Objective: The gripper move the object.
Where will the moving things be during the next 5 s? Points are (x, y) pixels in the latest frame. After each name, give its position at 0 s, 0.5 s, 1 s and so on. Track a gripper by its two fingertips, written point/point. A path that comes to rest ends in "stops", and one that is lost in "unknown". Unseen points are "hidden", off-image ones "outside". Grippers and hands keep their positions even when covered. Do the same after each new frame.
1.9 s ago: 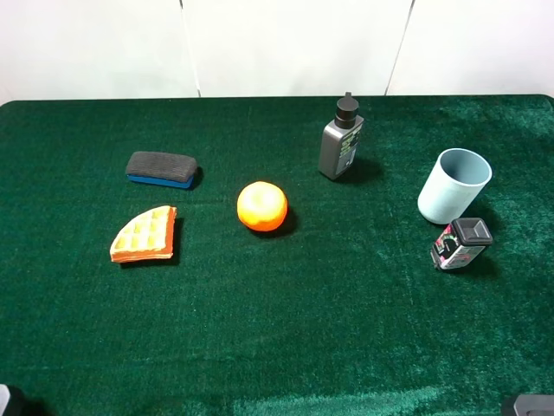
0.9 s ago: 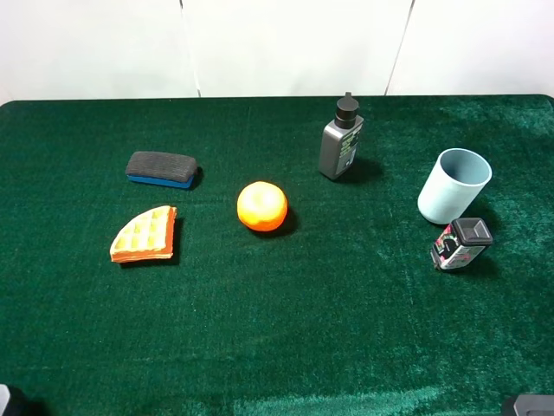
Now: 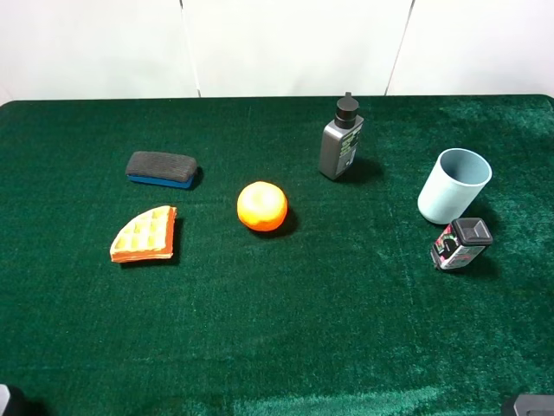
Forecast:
black robot gripper: outside outside (16, 133)/(21, 126) (51, 147)/(55, 141) (98, 152)/(101, 146) (142, 164)/(144, 156) (154, 176)/(156, 160) (155, 183)/(158, 157) (158, 191)/(163, 157) (161, 194)/(167, 159) (162, 192)/(168, 161)

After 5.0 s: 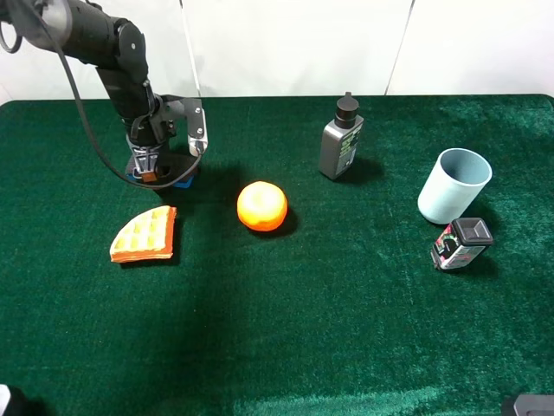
gray and blue board eraser: (162, 170) (165, 167) (164, 157) (164, 147) (165, 134) (165, 126) (175, 126) (209, 144) (243, 163) (282, 192) (306, 221)
black robot gripper: (162, 192)/(168, 161) (164, 183)/(166, 161) (163, 173)/(165, 151) (161, 163)/(164, 141) (163, 152)/(164, 130) (164, 146)/(163, 123) (177, 149)/(173, 124) (214, 168)/(207, 141) (252, 187)/(240, 158) (293, 216)/(277, 187) (318, 244)/(299, 213)

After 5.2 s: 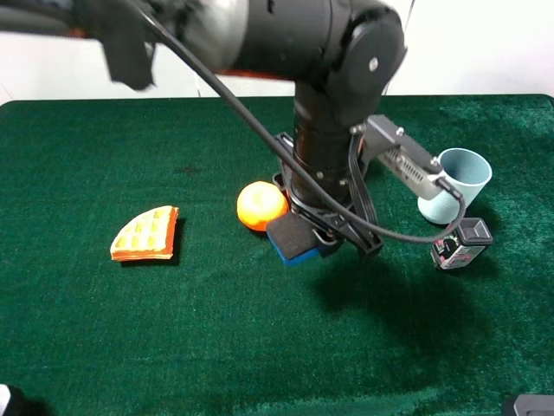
gray and blue board eraser: (313, 232) (321, 246) (324, 249) (326, 248) (319, 252) (316, 255) stops
black robot gripper: (325, 255)/(305, 224) (332, 264)/(312, 236) (334, 266)/(314, 238) (336, 265)/(316, 237) (329, 269)/(309, 240) (331, 274)/(300, 237) (339, 278)/(290, 229) (337, 249)/(279, 193) (332, 215)/(268, 151) (326, 170)/(273, 118) (285, 112)/(281, 104)

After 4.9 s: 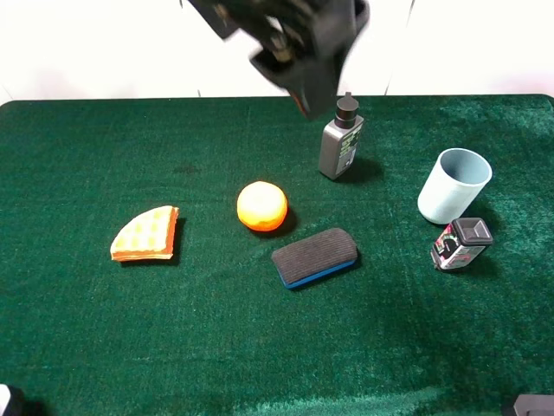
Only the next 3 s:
black robot gripper: (318, 117)/(308, 110) (183, 97)/(197, 84) (19, 136)/(34, 118) outside outside outside outside

